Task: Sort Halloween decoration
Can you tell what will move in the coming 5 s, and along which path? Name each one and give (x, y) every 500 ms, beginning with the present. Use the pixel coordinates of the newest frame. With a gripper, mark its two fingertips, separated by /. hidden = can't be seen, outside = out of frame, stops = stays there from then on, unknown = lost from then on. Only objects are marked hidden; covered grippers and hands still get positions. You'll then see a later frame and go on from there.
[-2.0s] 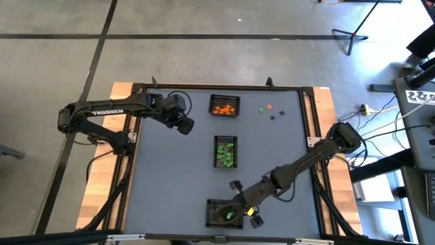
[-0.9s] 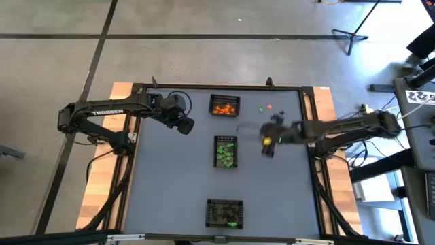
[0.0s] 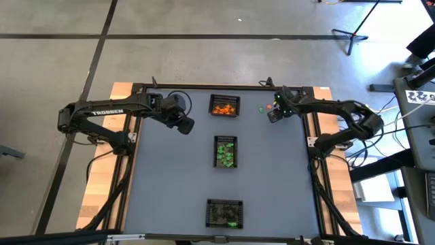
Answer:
black decoration: hidden hidden hidden (247, 176) (238, 188) hidden hidden hidden hidden hidden hidden
robot's right gripper: (277, 114)/(282, 112) (281, 113)/(281, 113) (272, 117)/(272, 117) (250, 157)/(250, 157) (239, 191)/(238, 190) (233, 203)/(232, 200) (236, 203)/(233, 195) (249, 165)/(249, 158) (254, 160)/(254, 154) (243, 186)/(240, 180) (231, 201)/(228, 196)

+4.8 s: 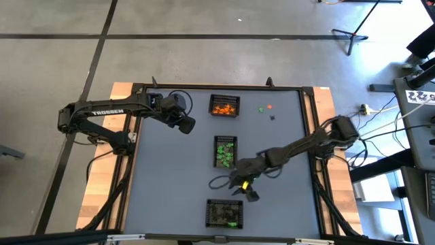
green decoration: (232, 224) (232, 227) (231, 229) (231, 229) (231, 229) (231, 222) (231, 213) (230, 204) (228, 196) (228, 197) hidden
basket of black decorations: (224, 214) (223, 217) (223, 219) (223, 219) (223, 219) (223, 213) (223, 206) (223, 198) (221, 188) stops
robot's right gripper: (233, 195)/(230, 189) (230, 201)/(228, 196) (231, 197)/(229, 191) (228, 201)/(227, 195) (230, 207)/(228, 201) (230, 208)/(228, 202) (230, 203)/(230, 202) (226, 186)/(226, 185) (225, 178)/(225, 175) (227, 181)/(226, 173) (229, 199)/(226, 190)

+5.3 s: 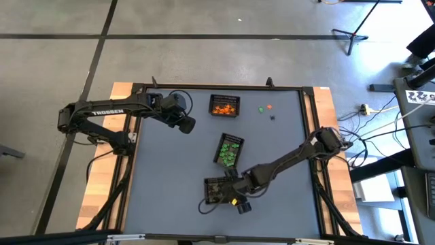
robot's right gripper: (230, 200)/(227, 191) (227, 193)/(225, 184) (230, 200)/(226, 192) (229, 197)/(226, 190) (225, 192)/(225, 191) (222, 191)/(222, 191) (219, 185)/(219, 185) (218, 185)/(217, 182) (221, 191)/(219, 186) (222, 195)/(220, 190) (220, 194)/(218, 187)

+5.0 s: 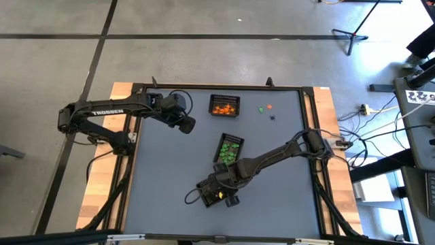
green decoration: hidden hidden hidden (213, 186) (219, 164) (227, 147) stops
robot's right gripper: (220, 194)/(218, 187) (221, 191)/(219, 184) (218, 188)/(218, 187) (215, 190)/(215, 190) (221, 158)/(221, 158) (230, 152)/(230, 146) (248, 136)/(248, 130) (278, 135)/(277, 128) (277, 138)/(277, 131) stops

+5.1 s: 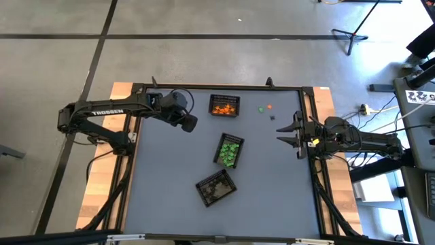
robot's left gripper: (187, 122)/(193, 124) (192, 113)/(197, 116) (169, 98)/(177, 99) (163, 110)/(170, 109) (161, 110)/(167, 109) (158, 112)/(164, 110) (159, 114)/(165, 111) (161, 115)/(163, 114) (166, 118)/(166, 118) (170, 122)/(170, 122) (169, 119)/(172, 118)

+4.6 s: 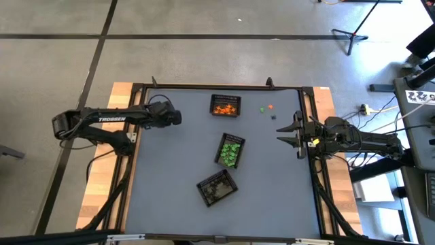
robot's left gripper: (170, 122)/(170, 122) (168, 119)/(173, 118) (167, 121)/(174, 119) (167, 121)/(169, 121) (171, 123)/(171, 123) (173, 121)/(173, 121) (182, 119)/(184, 119) (186, 125)/(192, 124) (184, 125)/(189, 125) (182, 126)/(188, 127) (179, 125)/(190, 127)

